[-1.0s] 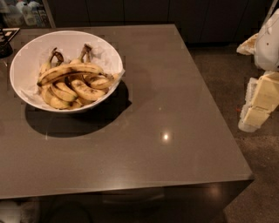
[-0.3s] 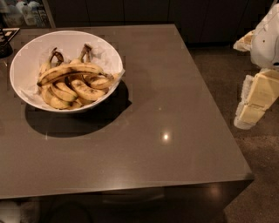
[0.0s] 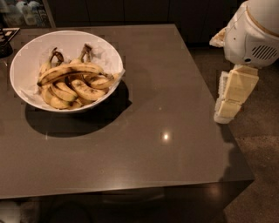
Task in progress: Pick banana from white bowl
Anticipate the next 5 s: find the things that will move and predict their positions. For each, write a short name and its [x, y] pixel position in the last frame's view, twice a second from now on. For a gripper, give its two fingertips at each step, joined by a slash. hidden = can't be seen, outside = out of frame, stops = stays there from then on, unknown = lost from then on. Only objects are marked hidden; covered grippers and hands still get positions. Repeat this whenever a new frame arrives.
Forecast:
robot gripper: [221, 121]/[211, 44] [196, 112]/[179, 38] [183, 105]/[162, 32] [158, 95]/[135, 27] [133, 84]/[108, 21] [116, 78]/[90, 21] [112, 83]/[90, 33] [108, 87]/[90, 44] [103, 90]/[89, 52] [100, 89]/[89, 52] [96, 88]/[89, 53]

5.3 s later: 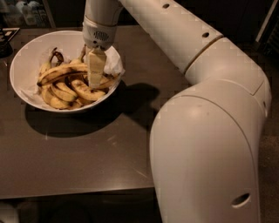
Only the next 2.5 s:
spotted yellow banana: [72, 71] [73, 70] [73, 70] [77, 65] [82, 65] [86, 66]
robot gripper: [94, 88]/[89, 54] [90, 82]/[88, 58] [88, 78]/[87, 62] [91, 72]/[89, 57] [96, 72]/[92, 56] [101, 74]/[94, 57]

